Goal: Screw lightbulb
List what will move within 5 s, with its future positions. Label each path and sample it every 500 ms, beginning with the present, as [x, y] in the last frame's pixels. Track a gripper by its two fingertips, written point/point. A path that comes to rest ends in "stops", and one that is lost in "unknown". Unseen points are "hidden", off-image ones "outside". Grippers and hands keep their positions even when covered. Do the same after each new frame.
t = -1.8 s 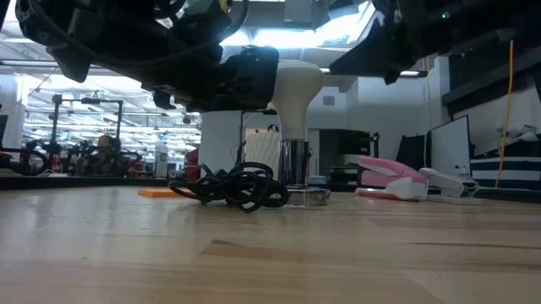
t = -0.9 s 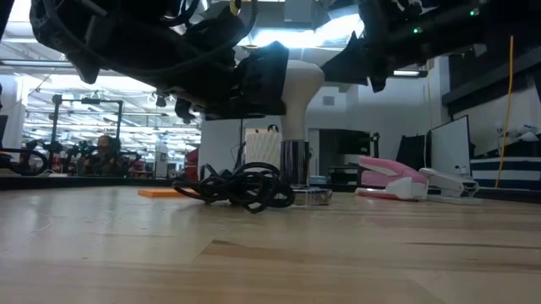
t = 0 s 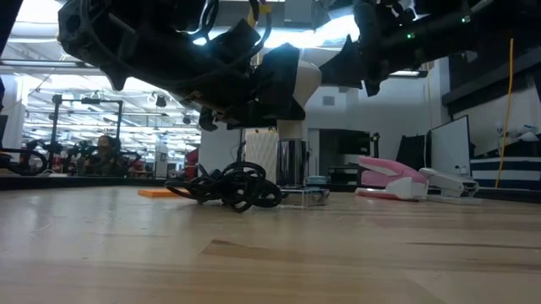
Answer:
white light bulb: [292, 98] [291, 95] [293, 87] [293, 84] [291, 100] [287, 102] [283, 101] [287, 102] [290, 102] stops
chrome lamp socket base: [294, 175] [300, 170] [298, 158] [300, 157] [289, 174] [287, 174] [287, 171] [292, 174] stops
bundled black power cord: [226, 187] [243, 187] [238, 186] [242, 186] [229, 187] [227, 186] [227, 186] [232, 187] stops
robot's left gripper: [285, 121]/[302, 116] [290, 114]/[305, 110] [291, 109]/[305, 104] [293, 102]/[307, 95] [285, 126]/[299, 121] [281, 131]/[297, 125] [279, 135]/[295, 123] [282, 134]/[297, 127] [285, 135]/[301, 130] [284, 140]/[306, 133] [285, 131]/[306, 127]
robot's right gripper: [310, 81]/[310, 81] [310, 80]/[310, 80] [325, 117]/[325, 117] [332, 135]/[332, 135] [323, 174]/[323, 174] [304, 187]/[304, 187] [298, 179]/[298, 179] [300, 105]/[300, 105] [310, 77]/[310, 77] [308, 73]/[308, 73] [308, 72]/[308, 72]

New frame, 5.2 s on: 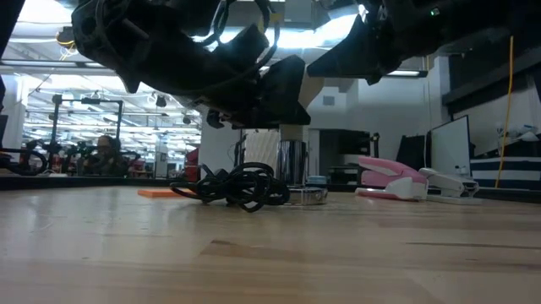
chrome lamp socket base: [292, 175] [293, 174] [295, 174] [300, 173] stops
bundled black power cord: [232, 187] [237, 187] [243, 187] [269, 187] [277, 187] [278, 187] [278, 187] [278, 187] [281, 187] [340, 187] [340, 187]
robot's right gripper: [308, 72]/[308, 72] [316, 77]/[316, 77] [321, 85]/[321, 85] [324, 89]/[324, 89] [330, 103]/[330, 103] [337, 97]/[337, 97] [351, 28]/[351, 28] [322, 71]/[322, 71] [326, 85]/[326, 85] [322, 95]/[322, 95] [317, 100]/[317, 100]

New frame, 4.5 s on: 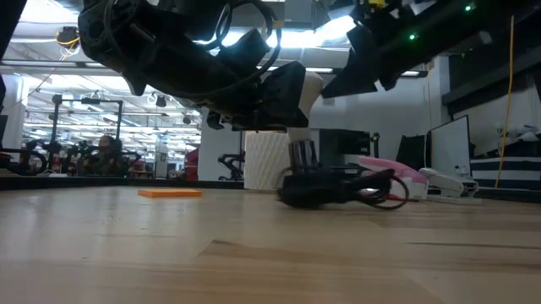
chrome lamp socket base: [305, 172] [303, 174] [301, 176] [301, 177] [301, 177] [301, 177] [298, 177] [296, 177] [295, 177] stops
bundled black power cord: [340, 187] [340, 187] [340, 187] [340, 187] [340, 187] [338, 187] [330, 187] [321, 186] [317, 186] [315, 186] [312, 186]
robot's left gripper: [288, 126]/[307, 123] [288, 127]/[307, 124] [286, 131]/[305, 128] [269, 110]/[290, 105] [249, 84]/[270, 83] [252, 86]/[273, 85] [246, 86]/[266, 86] [255, 92]/[274, 92] [258, 89]/[278, 88] [261, 89]/[281, 86] [268, 92]/[287, 88]
robot's right gripper: [322, 95]/[322, 95] [317, 100]/[317, 100] [330, 123]/[330, 123] [347, 93]/[347, 93] [339, 83]/[339, 83] [337, 86]/[337, 86] [333, 83]/[333, 83] [330, 88]/[330, 88] [328, 99]/[328, 99] [325, 98]/[325, 98] [311, 112]/[311, 112]

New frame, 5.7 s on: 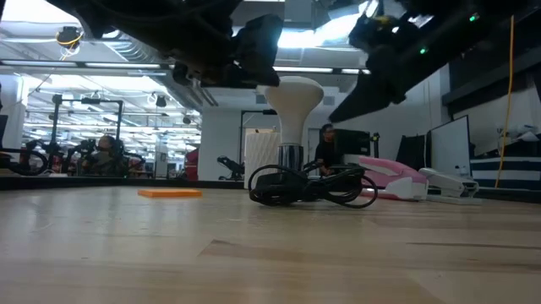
robot's left gripper: [259, 84]/[279, 82] [240, 79]/[261, 79] [245, 87]/[266, 86] [249, 87]/[269, 86] [257, 87]/[278, 83] [265, 91]/[285, 86] [261, 88]/[281, 84] [249, 80]/[269, 78] [245, 72]/[267, 69] [235, 73]/[257, 73] [229, 78]/[251, 80]
robot's right gripper: [329, 122]/[329, 122] [332, 81]/[333, 81] [324, 85]/[324, 86] [324, 87]/[324, 87] [322, 89]/[322, 89] [313, 94]/[313, 94] [314, 94]/[314, 94] [314, 90]/[314, 90] [314, 91]/[314, 91] [315, 83]/[315, 83] [314, 79]/[314, 79]

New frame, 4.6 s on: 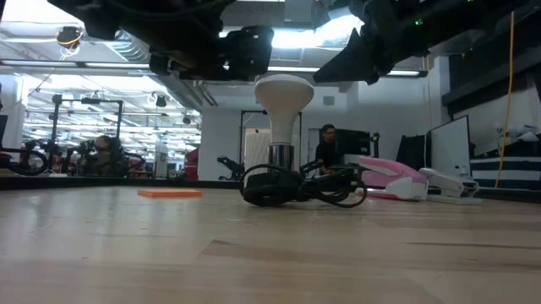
robot's left gripper: [233, 75]/[255, 75] [233, 81]/[254, 83] [236, 80]/[257, 82] [256, 86]/[277, 83] [262, 88]/[282, 83] [256, 83]/[276, 80] [253, 84]/[274, 80] [247, 67]/[267, 65] [246, 80]/[265, 81] [243, 85]/[261, 87] [243, 87]/[262, 89]
robot's right gripper: [314, 79]/[314, 79] [314, 80]/[314, 80] [309, 97]/[309, 97] [308, 98]/[308, 98] [310, 108]/[311, 108] [322, 82]/[322, 82] [325, 64]/[325, 64] [321, 68]/[321, 68] [313, 87]/[313, 87] [313, 87]/[313, 87] [312, 94]/[312, 95]

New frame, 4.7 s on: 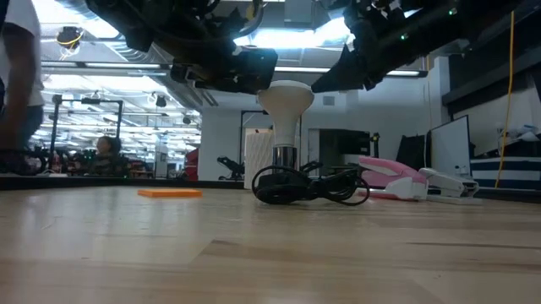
robot's left gripper: [241, 88]/[260, 90] [244, 87]/[263, 87] [254, 87]/[274, 83] [261, 85]/[280, 80] [254, 59]/[274, 56] [247, 78]/[266, 79] [251, 85]/[269, 85] [255, 81]/[274, 79] [267, 87]/[286, 80] stops
robot's right gripper: [312, 88]/[312, 88] [313, 96]/[313, 96] [313, 100]/[313, 100] [315, 101]/[315, 101] [325, 68]/[325, 68] [316, 85]/[316, 85] [314, 93]/[314, 93] [314, 95]/[314, 95] [310, 94]/[311, 94] [309, 91]/[309, 91] [301, 75]/[301, 75]

